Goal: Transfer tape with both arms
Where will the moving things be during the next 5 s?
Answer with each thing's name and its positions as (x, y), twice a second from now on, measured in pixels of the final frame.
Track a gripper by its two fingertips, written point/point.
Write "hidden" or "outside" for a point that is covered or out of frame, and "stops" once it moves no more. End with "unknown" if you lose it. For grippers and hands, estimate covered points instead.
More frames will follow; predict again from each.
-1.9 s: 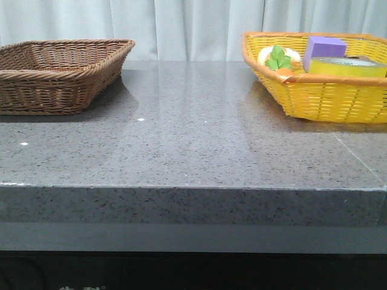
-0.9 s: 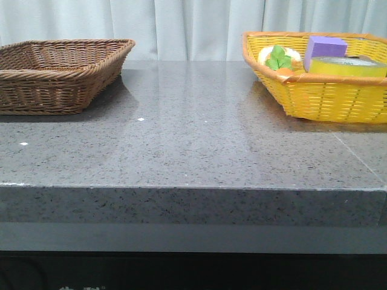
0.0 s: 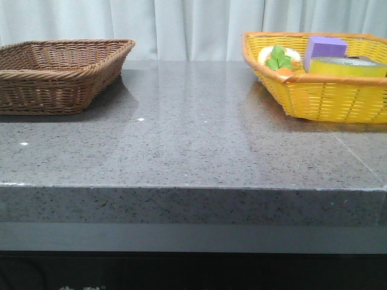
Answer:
yellow tape roll: (348, 79) (348, 79) (348, 79) (348, 79) (348, 79) (348, 79) (348, 79) (348, 64) (320, 25) (216, 17) (173, 57)
robot's right gripper: outside outside outside outside outside (378, 28)/outside (356, 67)/outside (368, 69)/(382, 71) (346, 20)/(360, 21) (229, 8)/(242, 10) (187, 49)/(199, 48)

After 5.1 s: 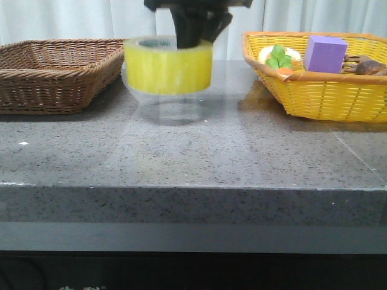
yellow tape roll: (168, 65) (171, 95) (172, 100) (172, 100) (172, 100) (172, 100) (172, 100) (172, 100) (172, 100) (172, 89) (174, 63)
robot's left gripper: outside outside outside outside outside outside outside (162, 53)/(190, 59) (174, 99)/(200, 106) (184, 100)/(193, 103) (186, 89)/(194, 91)
robot's right gripper: (189, 58)/(201, 57) (190, 89)/(202, 87) (177, 33)/(203, 32) outside outside outside stops

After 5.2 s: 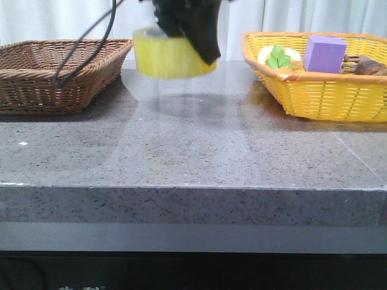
yellow tape roll: (175, 53) (170, 5) (88, 1) (52, 38) (28, 69) (34, 72) stops
robot's left gripper: (189, 54)/(198, 55) (184, 0)/(192, 2) outside (43, 33)/(51, 34) (53, 70)/(61, 71) (48, 62)/(70, 65) outside outside stops

